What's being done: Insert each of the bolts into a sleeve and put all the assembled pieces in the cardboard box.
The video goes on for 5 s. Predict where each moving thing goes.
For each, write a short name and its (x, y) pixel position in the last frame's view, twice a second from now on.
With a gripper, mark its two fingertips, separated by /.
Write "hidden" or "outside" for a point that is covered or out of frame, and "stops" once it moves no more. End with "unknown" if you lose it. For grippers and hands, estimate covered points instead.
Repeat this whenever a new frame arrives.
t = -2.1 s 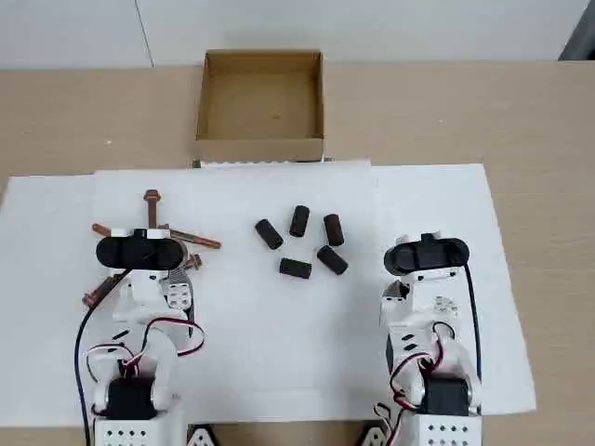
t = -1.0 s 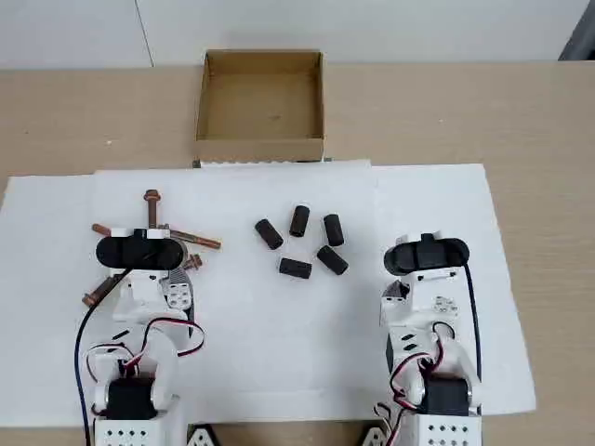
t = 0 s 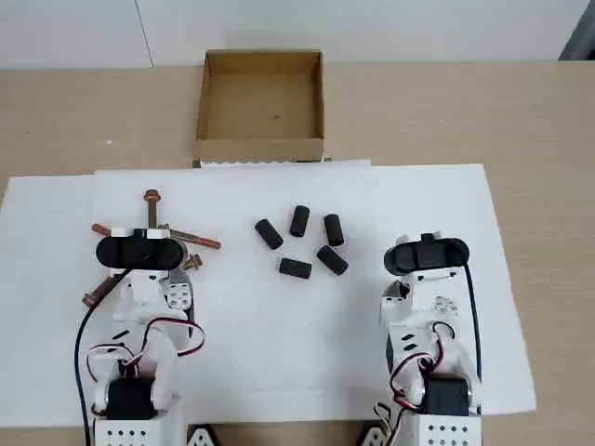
black sleeve: (334, 230) (334, 230) (334, 230) (334, 230) (334, 230) (334, 230) (334, 230) (334, 230) (334, 230) (343, 225) (389, 208)
left gripper: (167, 244)/(176, 243) (158, 243)/(166, 242) (148, 242)/(157, 241) (142, 241)/(152, 240) (142, 242)/(152, 241) (142, 243)/(152, 243) (143, 244)/(152, 244) (144, 244)/(153, 244) (144, 244)/(153, 244) (142, 241)/(151, 241) (133, 229)/(143, 231)
right gripper: (395, 260)/(403, 258) (402, 258)/(411, 257) (409, 257)/(418, 255) (402, 252)/(413, 249) (375, 243)/(391, 239) (347, 233)/(369, 228) (328, 228)/(354, 222) (318, 230)/(348, 223) (319, 231)/(344, 226) (334, 226)/(351, 222) (379, 208)/(398, 205)

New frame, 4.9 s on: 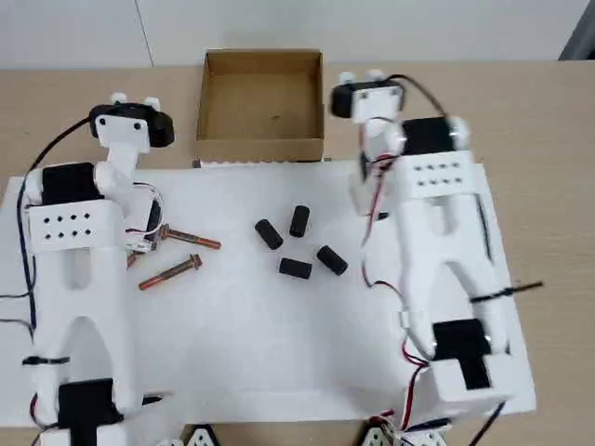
black sleeve: (379, 207) (426, 209) (424, 217) (422, 223) (422, 222) (422, 221) (422, 221) hidden hidden hidden hidden
copper-coloured bolt: (171, 272) (171, 272) (171, 272) (171, 272) (171, 272) (171, 272) (171, 269) (173, 251) (175, 234) (187, 229) (202, 227)
left gripper: (131, 226)/(140, 227) (139, 244)/(152, 249) (144, 244)/(164, 255) (152, 243)/(179, 263) (160, 248)/(185, 271) (163, 252)/(187, 276) (170, 257)/(188, 280) (170, 241)/(186, 256) (170, 225)/(184, 232) (181, 221)/(195, 225) (195, 221)/(210, 224)
right gripper: (370, 208)/(389, 204) (416, 207)/(436, 208) (414, 215)/(434, 216) (413, 221)/(432, 222) (413, 220)/(432, 221) (413, 219)/(432, 220) (414, 220)/(434, 221) (421, 222)/(441, 222) (427, 224)/(448, 224) (407, 234)/(428, 232) (380, 246)/(400, 243)

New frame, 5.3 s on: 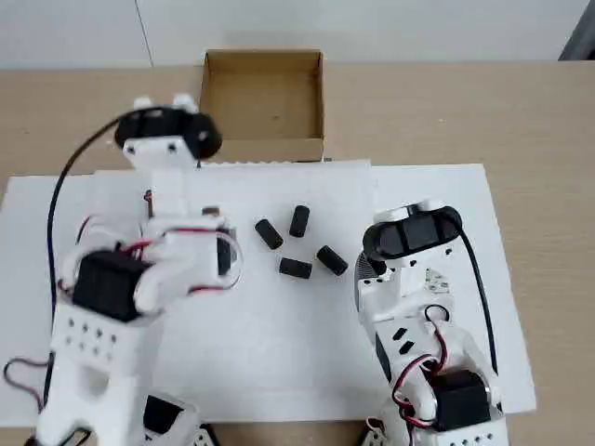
black sleeve: (376, 260) (333, 257) (290, 255) (275, 263) (263, 271) (265, 272) (268, 273) (268, 276) (268, 275) (269, 274) (277, 270)
copper-coloured bolt: (211, 226) (211, 231) (210, 237) (224, 236) (235, 237) (236, 241) (248, 257) (251, 266) (261, 271) (268, 274) (275, 269)
left gripper: (204, 220)/(218, 223) (198, 225)/(216, 222) (192, 230)/(213, 220) (203, 228)/(226, 219) (212, 227)/(237, 219) (213, 231)/(237, 224) (230, 247)/(253, 243) (232, 256)/(256, 253) (246, 259)/(272, 265) (247, 257)/(279, 268) (221, 246)/(249, 252)
right gripper: (363, 253)/(384, 249) (321, 257)/(342, 250) (279, 261)/(300, 251) (262, 266)/(283, 253) (249, 271)/(269, 255) (250, 272)/(268, 255) (255, 273)/(268, 256) (256, 276)/(267, 259) (256, 275)/(269, 258) (256, 274)/(270, 256) (263, 270)/(279, 252)

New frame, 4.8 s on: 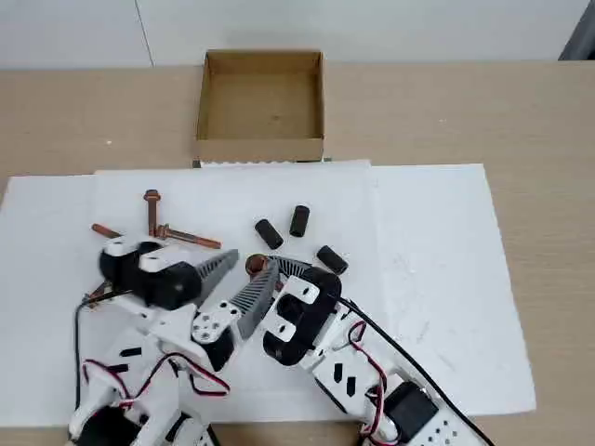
black sleeve: (269, 274) (289, 265) (336, 245) (323, 160) (291, 82) hidden hidden hidden (295, 126) stops
copper-coloured bolt: (268, 275) (286, 260) (335, 236) (321, 153) (289, 75) hidden hidden (295, 117) stops
left gripper: (237, 251)/(276, 261) (198, 239)/(208, 239) (167, 240)/(176, 239) (171, 247)/(179, 246) (174, 251)/(182, 250) stops
right gripper: (256, 274)/(270, 256) (275, 264)/(293, 246) (321, 239)/(343, 232) (308, 162)/(332, 155) (281, 87)/(300, 81) (282, 97)/(304, 89) (283, 107)/(309, 98) (291, 104)/(319, 97) (303, 172)/(330, 162) (310, 247)/(334, 230) (319, 264)/(341, 244)

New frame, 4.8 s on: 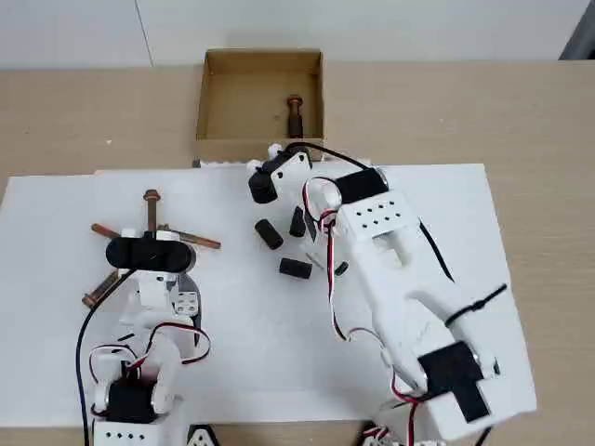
left gripper: (175, 253)/(183, 252) (175, 253)/(183, 252) (175, 253)/(183, 252) (175, 253)/(183, 252) (161, 256)/(170, 256) (148, 247)/(159, 248) (141, 220)/(155, 220) (136, 199)/(153, 200) (135, 205)/(154, 206) (134, 212)/(155, 211) (133, 214)/(156, 213)
right gripper: (318, 263)/(340, 242) (320, 265)/(342, 246) (327, 265)/(342, 249) (335, 244)/(350, 231) (356, 245)/(372, 232) (375, 254)/(392, 242) (386, 267)/(404, 255) (395, 277)/(413, 265) (398, 275)/(416, 263) (401, 273)/(420, 261) (403, 271)/(422, 260)

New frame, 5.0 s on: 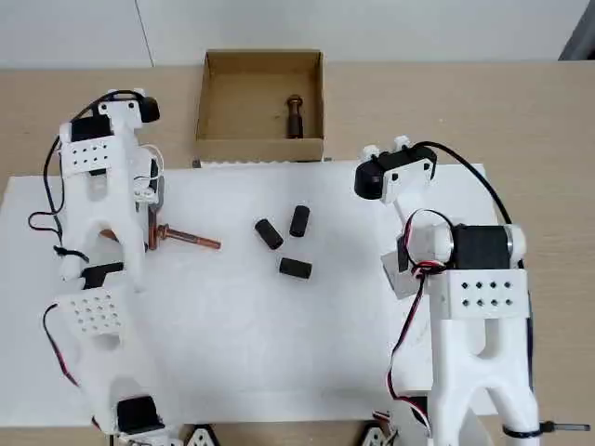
black sleeve: hidden hidden hidden hidden (419, 267) (399, 266) (345, 264) (294, 278) (277, 286) stops
copper-coloured bolt: (152, 219) (152, 219) (147, 215) (155, 208) (159, 212) (160, 230) (164, 244) (200, 243) (235, 247) (253, 256) (269, 280)
left gripper: (133, 214)/(156, 213) (142, 217)/(160, 216) (141, 210)/(154, 209) (149, 197)/(162, 197) (152, 202)/(168, 203) (151, 227)/(170, 227) (155, 241)/(175, 237) (184, 234)/(203, 227) (216, 237)/(238, 229) (236, 246)/(257, 241) (255, 269)/(277, 269)
right gripper: (403, 271)/(422, 260) (403, 271)/(422, 260) (403, 274)/(422, 263) (406, 275)/(427, 266) (407, 275)/(431, 268) (385, 273)/(410, 266) (333, 272)/(356, 260) (285, 286)/(305, 272) (266, 293)/(287, 277) stops

